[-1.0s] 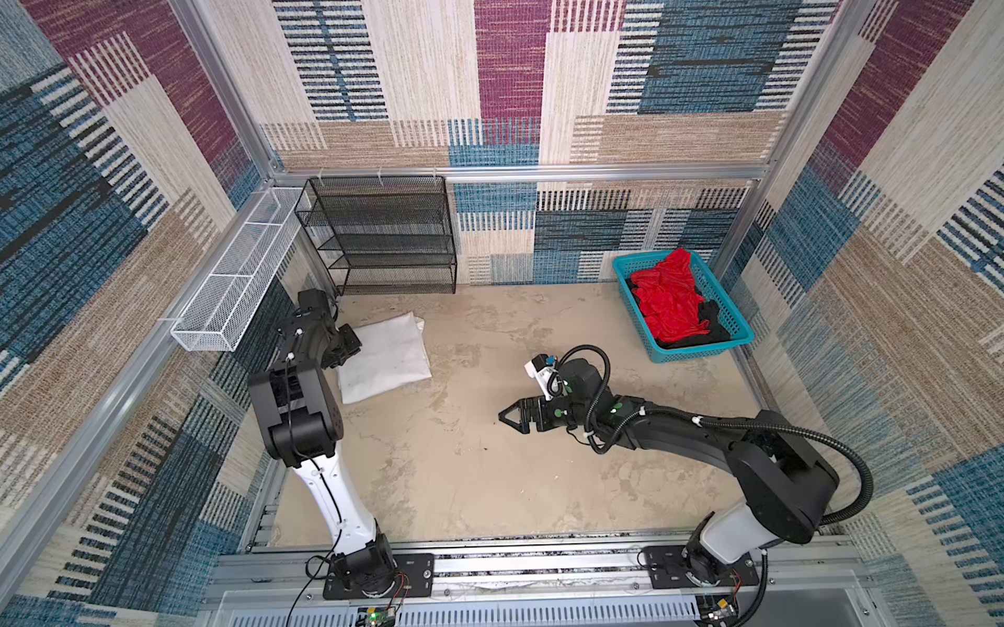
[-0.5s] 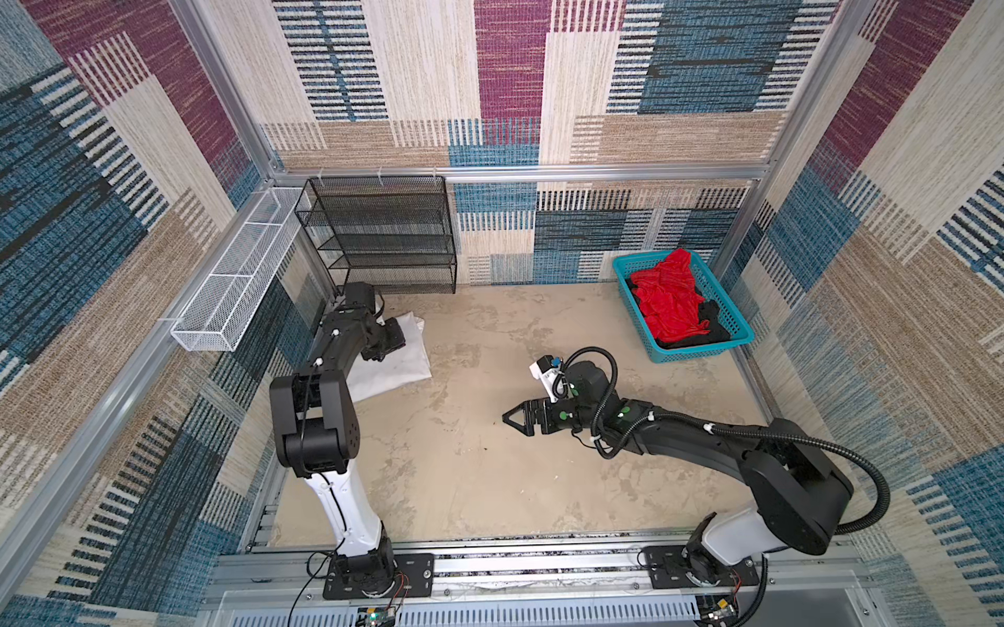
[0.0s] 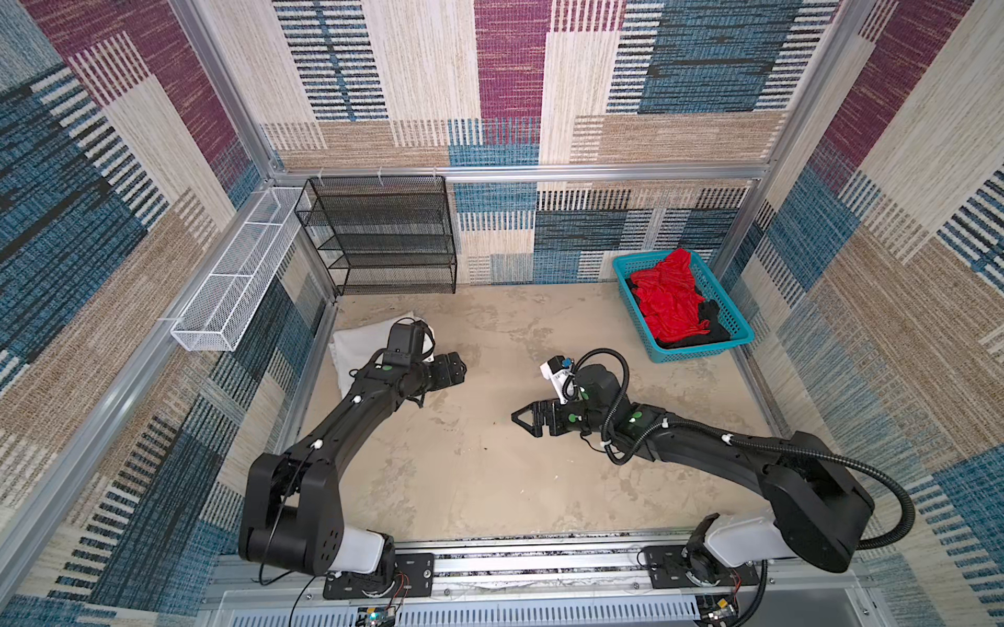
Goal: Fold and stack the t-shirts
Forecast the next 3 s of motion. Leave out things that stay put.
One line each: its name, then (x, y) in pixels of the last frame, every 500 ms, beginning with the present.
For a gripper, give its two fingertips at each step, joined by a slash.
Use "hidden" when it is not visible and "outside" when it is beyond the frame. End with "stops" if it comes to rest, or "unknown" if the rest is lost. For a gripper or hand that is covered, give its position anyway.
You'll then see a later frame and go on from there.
left gripper: (461, 362)/(464, 375) (416, 391)/(426, 400) (396, 390)/(422, 393) (378, 386)/(420, 384) (362, 381)/(418, 375) stops
right gripper: (511, 419)/(513, 415) (605, 376)/(610, 373) (623, 375)/(643, 373) (636, 376)/(672, 375) (645, 375)/(695, 375) (637, 369)/(688, 364) (642, 363)/(693, 361)

